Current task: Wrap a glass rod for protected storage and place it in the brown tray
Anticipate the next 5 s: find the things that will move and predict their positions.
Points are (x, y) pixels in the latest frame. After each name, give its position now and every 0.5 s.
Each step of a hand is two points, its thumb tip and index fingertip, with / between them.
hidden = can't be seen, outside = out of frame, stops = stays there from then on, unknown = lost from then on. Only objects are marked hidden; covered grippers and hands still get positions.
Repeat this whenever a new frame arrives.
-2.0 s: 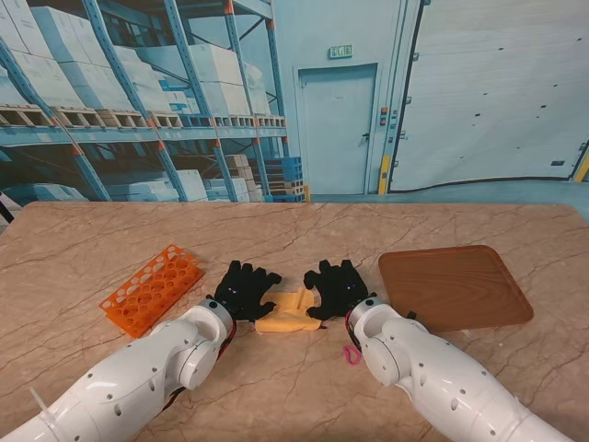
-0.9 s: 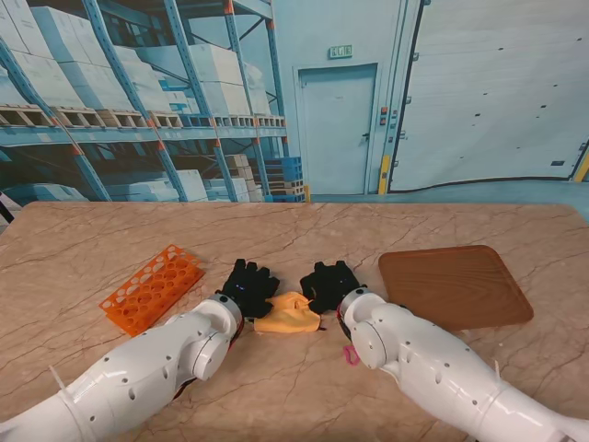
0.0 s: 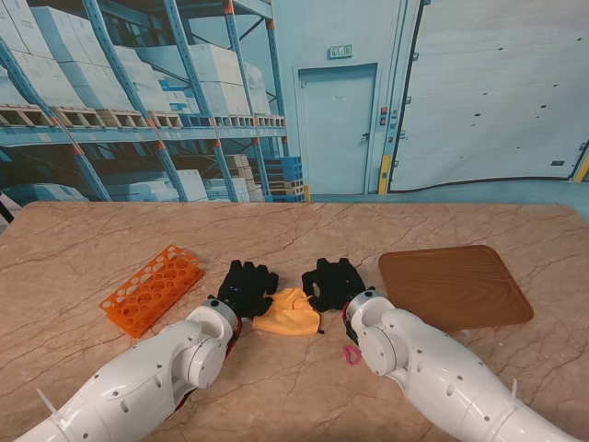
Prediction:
orange cloth: (287, 313) (287, 313) (287, 319) (287, 325) (287, 331) (285, 337) (283, 339) (283, 339) (283, 337) (283, 329) (285, 325)
left hand: (271, 300)/(274, 286) (271, 300)/(275, 287) (266, 309)/(272, 298) (262, 319)/(270, 310) (258, 329)/(267, 323) (258, 340)/(265, 326) (263, 339)/(266, 323) (266, 335)/(268, 320) (267, 333)/(268, 319) (270, 324)/(269, 312) (285, 329)/(284, 300)
right hand: (311, 301)/(308, 291) (311, 302)/(307, 292) (314, 310)/(310, 300) (317, 319)/(312, 308) (320, 327)/(313, 316) (321, 327)/(316, 314) (308, 325)/(304, 312) (298, 333)/(294, 314) (297, 344)/(292, 316) (305, 330)/(293, 312) (308, 322)/(297, 308)

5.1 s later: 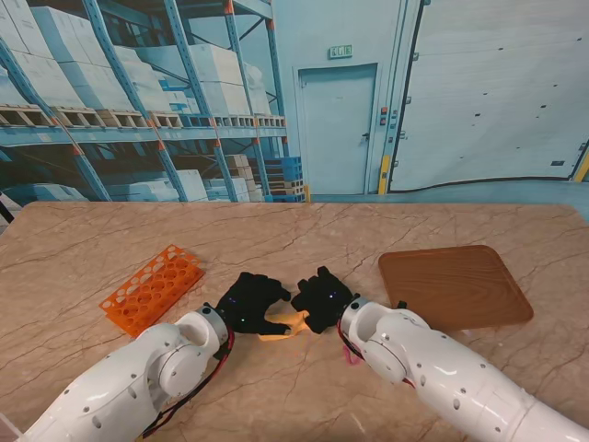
orange cloth: (285, 324) (284, 323) (282, 321) (282, 318) (283, 314) (283, 311) (283, 308) (288, 311) (294, 309) (296, 307) (297, 305)
left hand: (288, 331)/(288, 297) (295, 332)/(293, 297) (298, 328)/(296, 296) (299, 323)/(298, 294) (298, 318)/(300, 292) (298, 313)/(303, 291) (296, 310)/(303, 291) (300, 323)/(306, 298) (317, 326)/(310, 300) (325, 320)/(314, 296) (322, 307)/(311, 291)
right hand: (308, 321)/(297, 308) (305, 318)/(294, 304) (303, 317)/(293, 303) (302, 316)/(293, 301) (303, 313)/(294, 299) (303, 311)/(294, 296) (303, 310)/(294, 296) (307, 312)/(298, 298) (313, 308)/(303, 293) (317, 305)/(307, 288) (323, 307)/(312, 287)

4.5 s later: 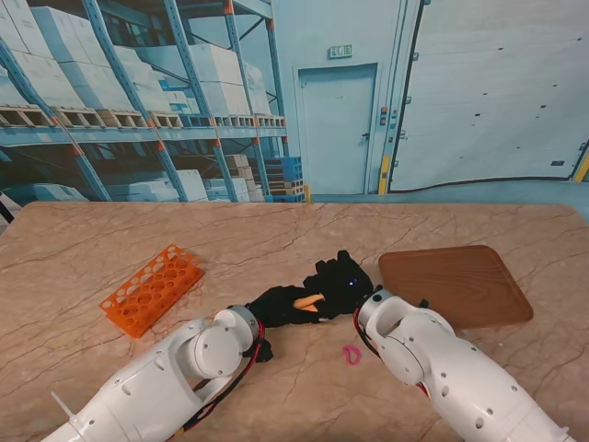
orange cloth: (296, 307) (297, 305) (297, 302) (294, 297) (290, 293) (288, 290) (286, 288) (286, 288) (286, 288) (288, 291) (293, 297)
pink elastic band: (352, 355) (352, 355) (352, 355) (352, 355) (352, 355) (352, 356) (352, 358) (352, 357) (356, 355) (355, 335) (343, 302)
left hand: (325, 320)/(314, 296) (322, 306)/(311, 290) (319, 296)/(308, 286) (315, 292)/(304, 281) (311, 289)/(301, 277) (309, 286)/(299, 275) (308, 285)/(298, 274) (308, 285)/(298, 274) (308, 285)/(298, 274) (311, 289)/(301, 277) (317, 298)/(306, 284)
right hand: (317, 305)/(307, 288) (323, 307)/(312, 287) (330, 312)/(318, 289) (339, 328)/(328, 301) (348, 344)/(338, 313) (353, 353)/(340, 322) (355, 359)/(337, 332) (354, 358)/(334, 352) (357, 355)/(347, 355) (356, 333)/(347, 329) (344, 300)/(337, 293)

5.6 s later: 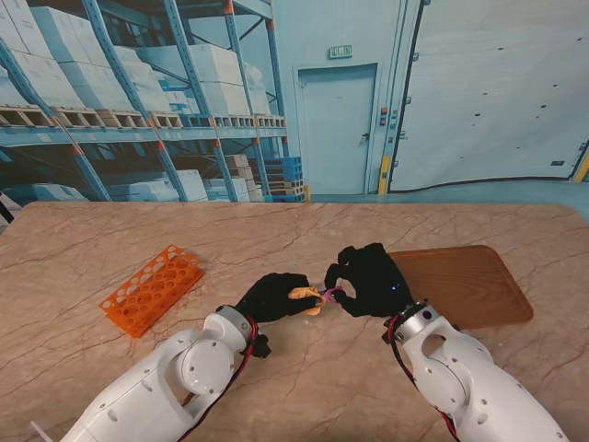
glass rod with blue tip: (294, 295) (295, 296) (297, 298) (298, 298) (298, 298) stops
right hand: (336, 294)/(329, 286) (332, 295)/(327, 287) (328, 297)/(326, 289) (326, 299)/(324, 290) (326, 299)/(323, 291) (333, 299)/(330, 289) (340, 298)/(338, 287) (341, 295)/(340, 286) (343, 291)/(342, 284) (338, 293)/(336, 286) (332, 296)/(331, 288)

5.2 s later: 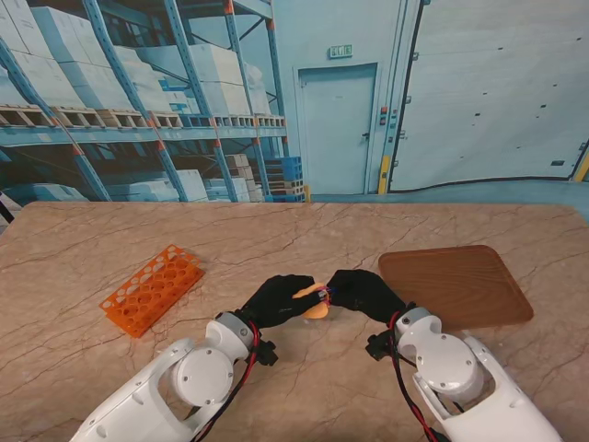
right hand: (330, 296)/(329, 288) (335, 302)/(331, 290) (341, 299)/(335, 286) (342, 295)/(334, 278) (337, 293)/(331, 279) (332, 295)/(328, 283) (330, 297)/(324, 283) (328, 300)/(326, 288) (327, 303)/(327, 294) (335, 301)/(331, 292) (344, 294)/(336, 291)

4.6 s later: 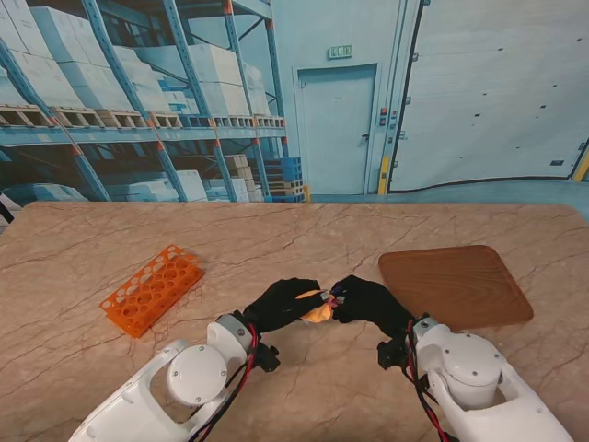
right hand: (337, 300)/(332, 291) (347, 292)/(338, 291) (339, 289)/(328, 286) (336, 295)/(329, 286) (335, 293)/(329, 285) (335, 296)/(330, 287) (336, 302)/(333, 291) (336, 307)/(335, 294) (337, 308)/(335, 295) (345, 307)/(343, 295) (350, 306)/(347, 296)

